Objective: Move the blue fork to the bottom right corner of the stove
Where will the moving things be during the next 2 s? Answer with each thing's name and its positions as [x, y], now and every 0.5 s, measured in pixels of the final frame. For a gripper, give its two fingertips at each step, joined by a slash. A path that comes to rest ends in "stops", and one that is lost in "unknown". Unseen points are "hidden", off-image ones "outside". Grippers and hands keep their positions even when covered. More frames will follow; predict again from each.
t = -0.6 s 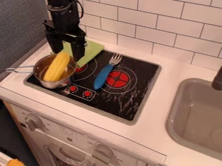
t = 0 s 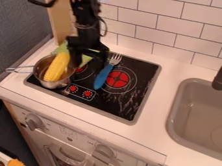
blue-handled fork: [107, 71] [107, 71] [109, 76] [115, 91] [120, 108]
black robot gripper: [76, 67]/[99, 73] [95, 73]/[114, 78] [101, 75]/[115, 80] [108, 90]/[121, 95] [114, 107]/[126, 113]

